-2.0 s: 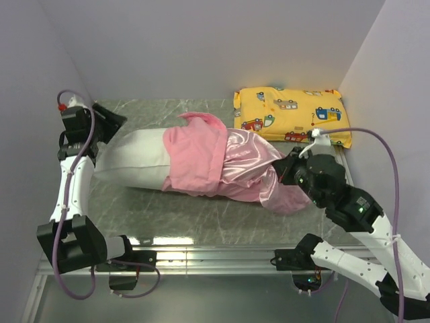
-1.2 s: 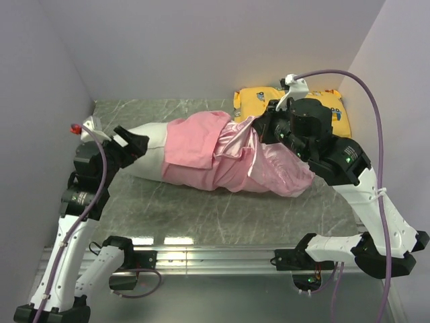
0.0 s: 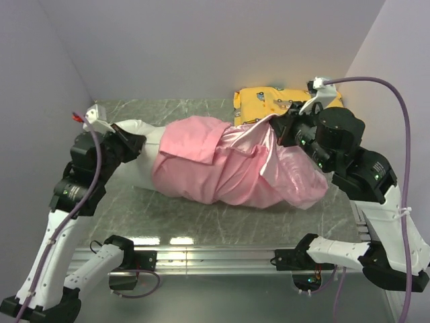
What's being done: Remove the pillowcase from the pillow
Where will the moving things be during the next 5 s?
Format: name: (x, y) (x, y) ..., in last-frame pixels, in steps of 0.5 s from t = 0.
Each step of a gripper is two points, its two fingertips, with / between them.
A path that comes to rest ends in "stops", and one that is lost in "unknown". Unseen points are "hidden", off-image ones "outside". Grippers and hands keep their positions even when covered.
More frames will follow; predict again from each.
white pillow: (192, 161) (189, 173) (186, 183) (186, 183) (186, 183) (186, 183) (181, 177) (174, 163) (175, 157) (178, 155) (179, 153)
pink pillowcase: (236, 164) (228, 176) (224, 183) (223, 180) (224, 179) (224, 179) (224, 169) (224, 159) (224, 157) stops
robot's left gripper: (144, 136)/(144, 136) (162, 135)/(162, 135) (158, 142)/(158, 142) (156, 143)/(156, 143) (157, 143)/(157, 143) (157, 143)/(157, 143) (154, 139)/(154, 139) (146, 124)/(146, 124) (139, 113)/(155, 101) (143, 160)/(158, 146) (154, 149)/(154, 149)
robot's right gripper: (271, 118)/(271, 118) (239, 147)/(239, 147) (241, 129)/(257, 130) (229, 151)/(247, 149) (236, 159)/(254, 158) (232, 167)/(251, 165) (252, 162)/(252, 162) (279, 161)/(279, 161) (269, 163)/(269, 163) (265, 161)/(269, 162) (236, 165)/(253, 164)

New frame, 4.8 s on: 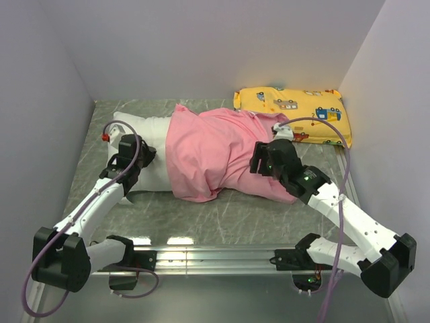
white pillow: (179, 153) (179, 153) (177, 154) (175, 155) (172, 155) (164, 157) (168, 157) (168, 155) (169, 153) (166, 155) (149, 159)
pink pillowcase: (224, 153) (222, 153) (230, 151) (223, 155) (225, 155) (230, 156) (234, 159) (234, 157) (233, 156) (233, 156) (228, 162)
robot's left gripper: (154, 150)/(154, 150) (152, 149)/(152, 149) (136, 143)/(136, 143) (133, 142)/(133, 142) (132, 140)/(132, 140) (130, 138)/(130, 138) (148, 139)/(163, 130) (165, 179)/(180, 164) (177, 165)/(177, 165) (176, 163)/(176, 163) (153, 136)/(153, 136)
robot's right gripper: (250, 162)/(266, 162) (236, 165)/(246, 165) (280, 153)/(280, 153) (251, 166)/(269, 166) (258, 172)/(258, 172) (273, 164)/(273, 164) (257, 174)/(257, 174) (254, 173)/(260, 173) (244, 184)/(260, 182) (239, 192)/(257, 190) (264, 155)/(264, 155)

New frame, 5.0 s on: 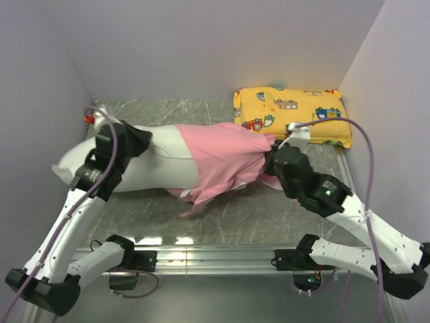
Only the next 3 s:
white pillow: (149, 159) (154, 155) (161, 154) (164, 152) (167, 152) (169, 153) (170, 154)
pink pillowcase: (228, 161) (249, 169) (259, 165) (302, 158) (302, 182) (300, 192) (300, 192)
robot's left gripper: (149, 132)/(149, 132) (121, 140)/(121, 140) (127, 146)/(127, 146) (131, 147)/(131, 147) (142, 148)/(142, 148) (142, 141)/(155, 134) (133, 145)/(150, 141)
robot's right gripper: (267, 153)/(267, 153) (287, 150)/(287, 150) (295, 147)/(295, 147) (337, 117)/(337, 117) (270, 190)/(270, 190) (266, 154)/(282, 159) (269, 152)/(290, 155)

